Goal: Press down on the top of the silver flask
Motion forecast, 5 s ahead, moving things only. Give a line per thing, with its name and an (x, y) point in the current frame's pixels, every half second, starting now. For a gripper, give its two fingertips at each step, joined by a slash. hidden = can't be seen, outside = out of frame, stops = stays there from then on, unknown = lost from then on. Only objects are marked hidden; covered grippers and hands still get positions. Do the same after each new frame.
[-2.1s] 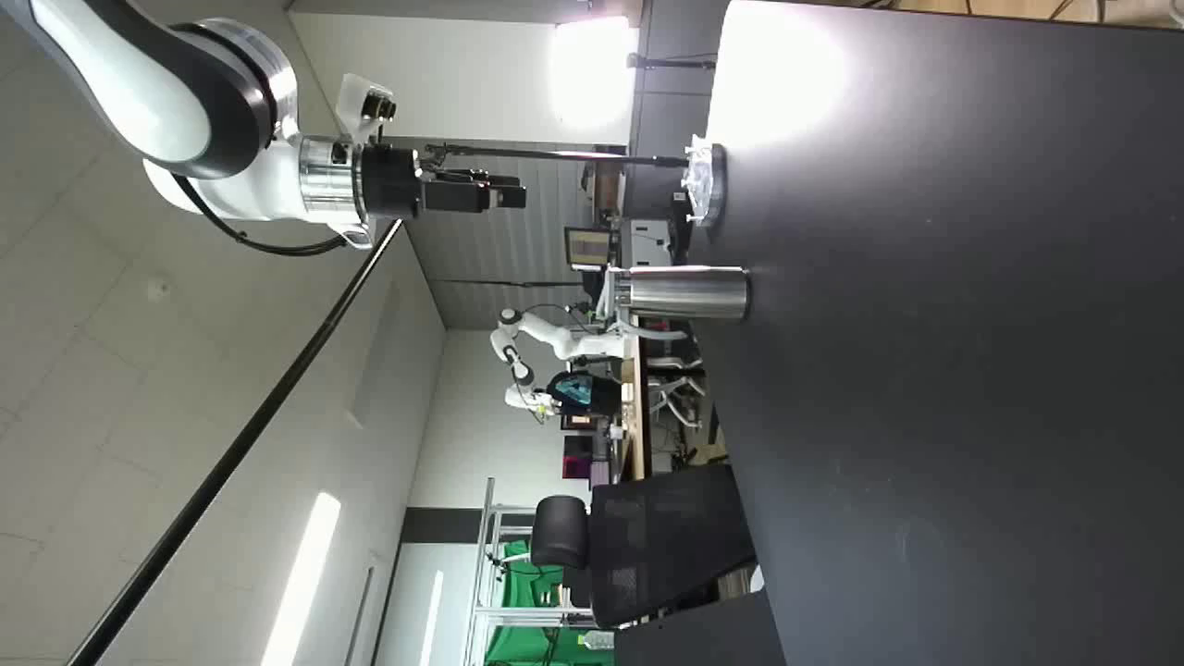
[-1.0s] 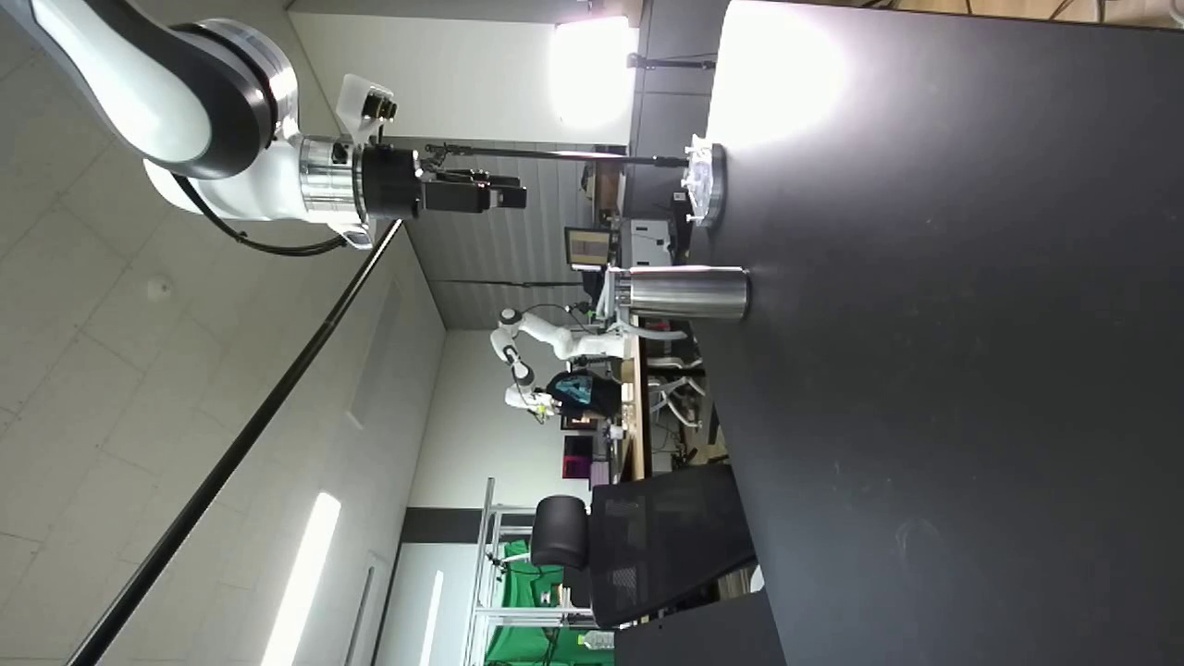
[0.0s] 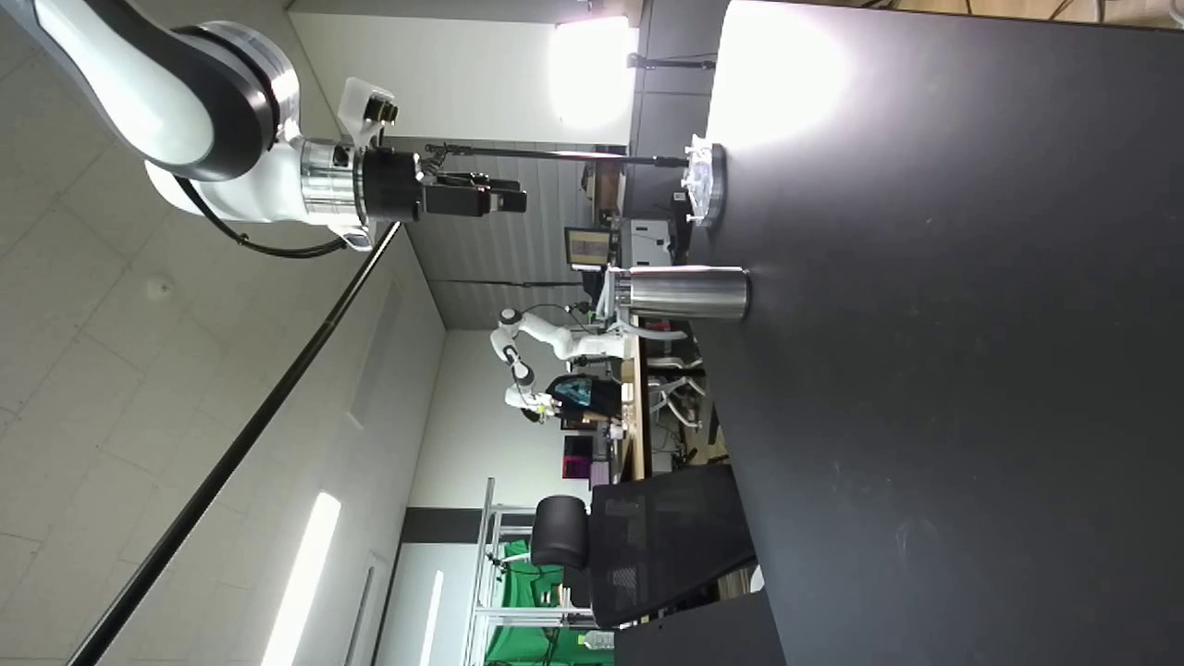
black robot gripper: (525, 202)/(518, 189) (536, 271)/(530, 255) (545, 311)/(542, 297) (558, 315)/(558, 309) (568, 327)/(568, 321) (570, 327)/(570, 322) (576, 325)/(576, 319) (584, 319)/(584, 313) (591, 316)/(591, 311) (596, 316)/(596, 311) (602, 316)/(602, 311)

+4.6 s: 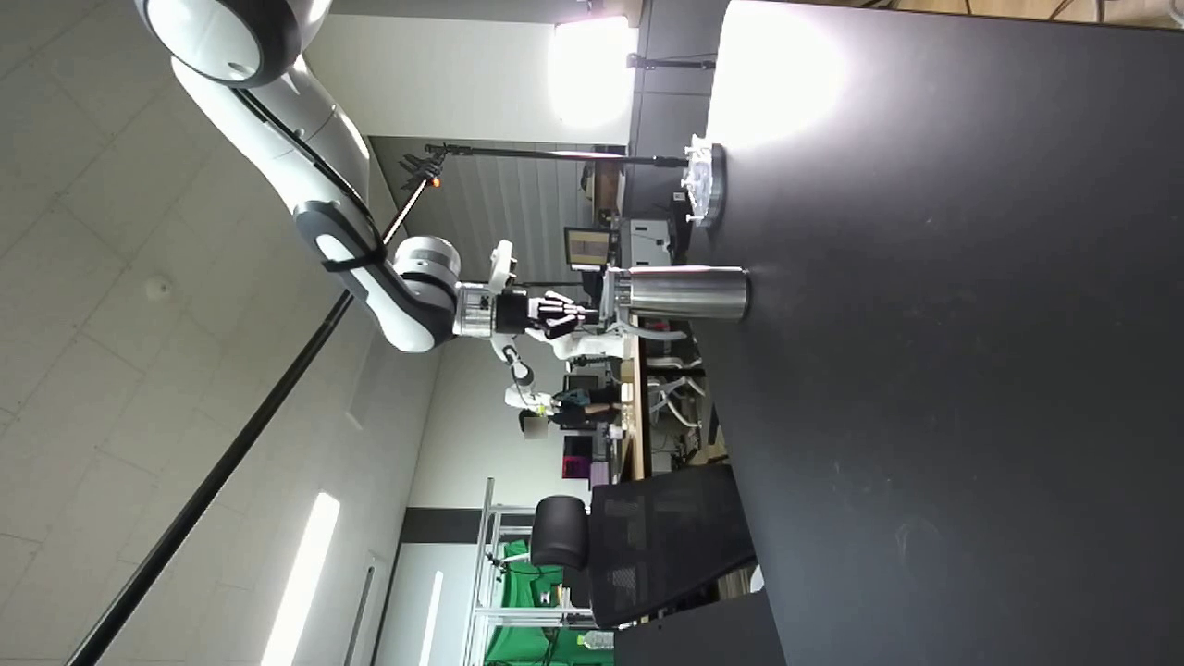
black robot gripper: (598, 316)/(598, 311) (603, 316)/(603, 311) (603, 316)/(603, 310) (603, 315)/(603, 309) (603, 314)/(603, 309) (595, 315)/(595, 309) (569, 316)/(569, 311) (552, 313)/(552, 307) (553, 306)/(553, 301) (569, 297)/(569, 291) (580, 287)/(580, 281)

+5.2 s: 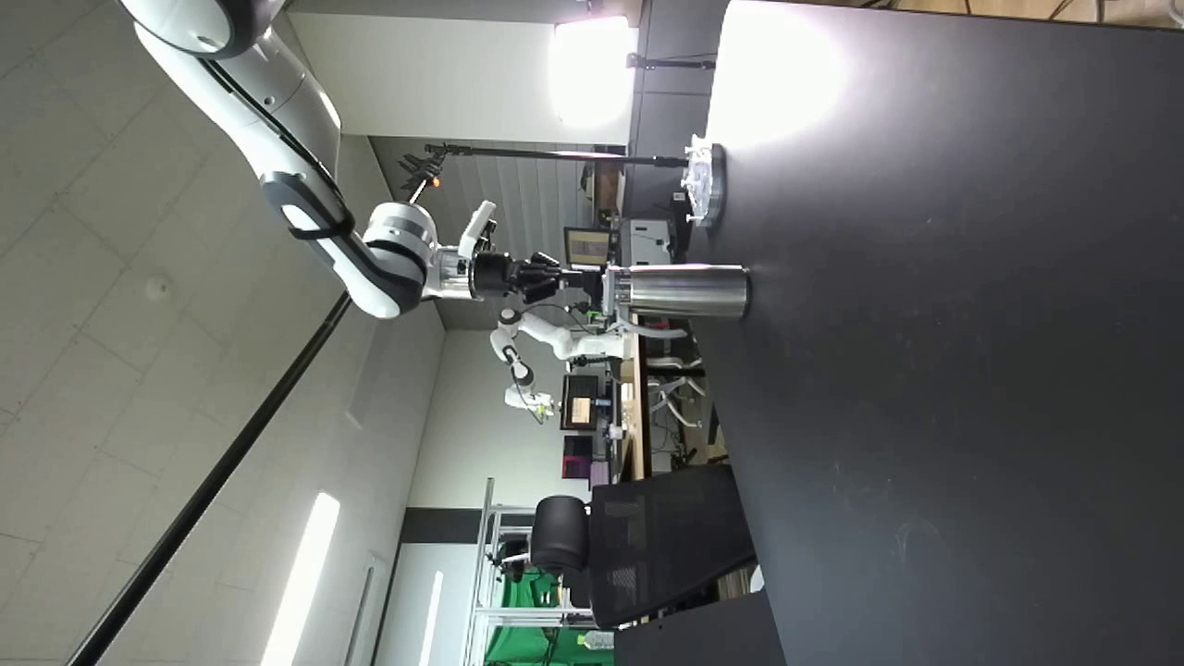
black robot gripper: (583, 283)/(583, 278) (583, 281)/(583, 276) (586, 283)/(586, 278) (600, 281)/(600, 276) (605, 281)/(605, 276) (607, 281)/(607, 276) (607, 282)/(607, 276) (607, 282)/(607, 277) (604, 284)/(605, 278) (587, 293)/(587, 284) (569, 301)/(570, 289)

